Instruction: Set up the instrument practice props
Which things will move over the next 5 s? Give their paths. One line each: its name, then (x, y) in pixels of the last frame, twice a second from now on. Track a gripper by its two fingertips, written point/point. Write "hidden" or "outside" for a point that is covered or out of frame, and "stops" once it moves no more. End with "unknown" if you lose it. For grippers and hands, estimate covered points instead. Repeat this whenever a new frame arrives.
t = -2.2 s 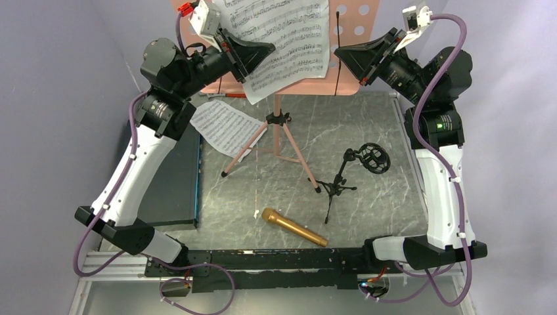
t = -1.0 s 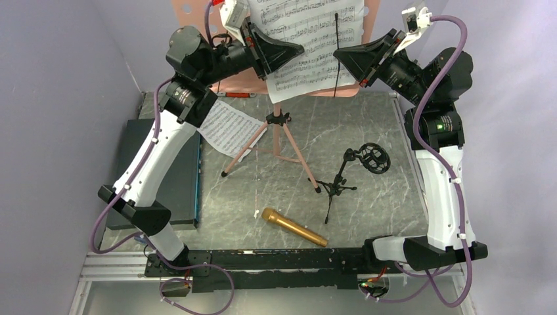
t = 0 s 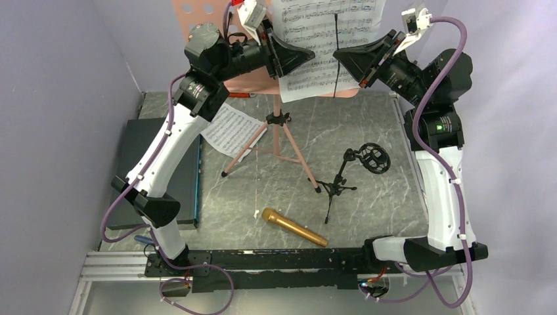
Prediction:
robot's left gripper: (311, 47)/(315, 53) (309, 51)/(313, 57) (309, 48)/(309, 48) (316, 52)/(316, 52) (315, 50)/(317, 54) (310, 53)/(316, 64) (294, 57)/(306, 78) (268, 90)/(284, 111) (261, 132)/(277, 144) (259, 145)/(275, 154) (256, 148)/(274, 156)
robot's right gripper: (336, 50)/(337, 50) (337, 51)/(337, 51) (337, 51)/(337, 51) (336, 51)/(337, 51) (335, 53)/(338, 50) (339, 55)/(344, 50) (345, 64)/(355, 55) (371, 64)/(385, 60) (376, 61)/(392, 61) (366, 70)/(372, 70) (355, 82)/(360, 82)

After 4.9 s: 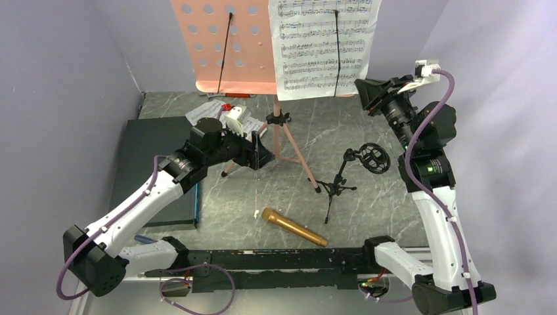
sheet music page: (226, 128) (226, 128) (226, 128) (226, 128) (226, 128) (226, 128) (227, 132) (207, 123) (197, 136) (210, 157) (229, 167)
robot's left gripper: (257, 148)/(274, 156) (254, 153)/(272, 159) (224, 158)/(243, 155) (192, 153)/(208, 141) (188, 134)/(198, 124) (193, 118)/(200, 112) (197, 119)/(197, 119) (184, 99)/(184, 99) (183, 109)/(183, 109) (201, 134)/(201, 134) (210, 145)/(210, 145)
robot's right gripper: (358, 79)/(363, 78) (353, 87)/(372, 84) (350, 103)/(373, 100) (340, 122)/(360, 121) (335, 127)/(354, 125) (334, 125)/(353, 123) (332, 124)/(350, 122) (325, 126)/(343, 124) (319, 130)/(336, 124) (314, 137)/(327, 127) (293, 159)/(300, 138)

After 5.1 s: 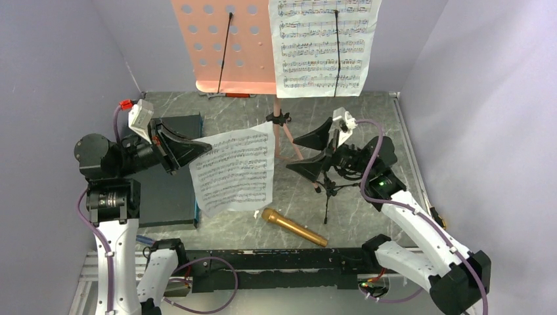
sheet music page: (233, 169) (233, 165) (234, 163) (234, 161) (235, 161) (237, 162) (239, 161) (242, 156) (240, 152) (239, 149) (238, 147)
black tripod microphone stand: (337, 174) (339, 172) (343, 172) (348, 172) stops
robot's right gripper: (287, 163)/(293, 141) (289, 155)/(302, 134) (296, 151)/(313, 132) (284, 159)/(292, 137) (270, 166)/(274, 145) (257, 166)/(257, 160) (258, 160)/(258, 160) (267, 150)/(267, 150) (271, 145)/(271, 145) (262, 150)/(262, 150) (256, 160)/(257, 148)

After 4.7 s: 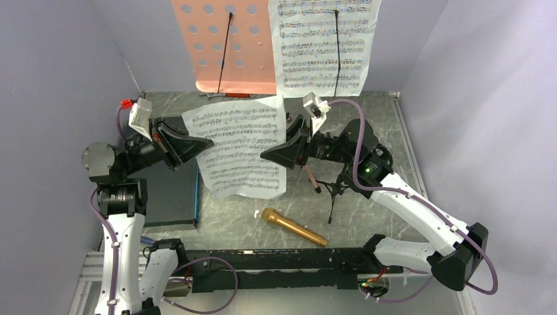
sheet music page: (238, 148) (238, 146) (238, 144) (239, 146) (253, 124) (279, 89) (295, 70) (301, 60) (301, 52) (295, 43) (292, 33)
robot's left gripper: (212, 140)/(212, 140) (211, 139)/(211, 139) (211, 140)/(211, 140) (211, 139)/(213, 147) (204, 119)/(213, 138) (188, 75)/(202, 86) (220, 66)/(237, 76) (219, 55)/(236, 62) (226, 51)/(235, 55) (228, 50)/(231, 51) (229, 51)/(229, 51)
robot's right gripper: (260, 154)/(262, 146) (254, 160)/(256, 151) (256, 163)/(257, 148) (255, 153)/(255, 153) (266, 137)/(266, 137) (295, 101)/(295, 101) (305, 89)/(305, 88) (310, 78)/(310, 78) (311, 71)/(311, 70) (301, 56)/(301, 56) (302, 47)/(302, 46)

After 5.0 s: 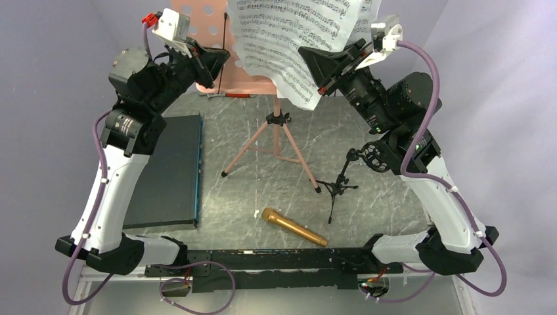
sheet music page: (292, 32) (292, 27) (287, 23) (277, 23) (251, 30) (235, 34) (228, 37) (228, 39) (230, 40) (231, 42) (233, 34)
robot's left gripper: (228, 51)/(228, 51) (228, 53)/(228, 53) (228, 55)/(228, 55) (229, 56)/(229, 56) (230, 56)/(230, 56) (230, 57)/(230, 57) (231, 57)/(231, 57) (227, 55)/(236, 61) (218, 60)/(235, 71) (213, 66)/(231, 76) (210, 71)/(229, 81)
robot's right gripper: (302, 46)/(302, 46) (300, 37)/(300, 37) (299, 26)/(299, 26) (290, 25)/(290, 25) (264, 32)/(264, 32) (249, 39)/(249, 39) (243, 40)/(243, 40) (243, 41)/(243, 41) (243, 53)/(249, 48) (260, 58)/(262, 56) (265, 47)/(265, 47)

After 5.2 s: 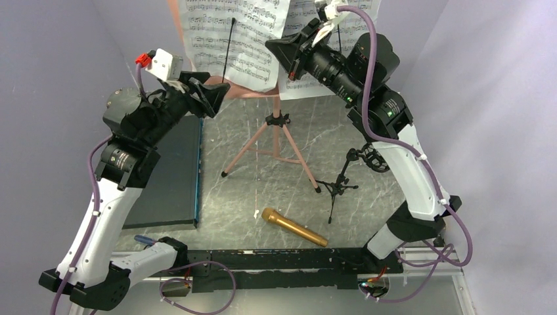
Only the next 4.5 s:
sheet music page: (234, 30) (231, 36) (228, 43) (229, 39) stops
robot's left gripper: (210, 73)/(229, 83) (207, 78)/(227, 87) (206, 78)/(226, 87) (204, 78)/(225, 87) (205, 81)/(226, 91) (199, 105)/(224, 116) (200, 160)/(223, 167) (229, 176)/(246, 180) (269, 197)/(283, 214) (285, 212)/(287, 237)
robot's right gripper: (268, 41)/(268, 41) (260, 54)/(260, 54) (264, 54)/(264, 53) (267, 47)/(267, 46) (267, 56)/(273, 51) (286, 84)/(299, 73) (289, 135)/(300, 126) (301, 144)/(314, 138) (335, 132)/(350, 131) (335, 134)/(349, 133)

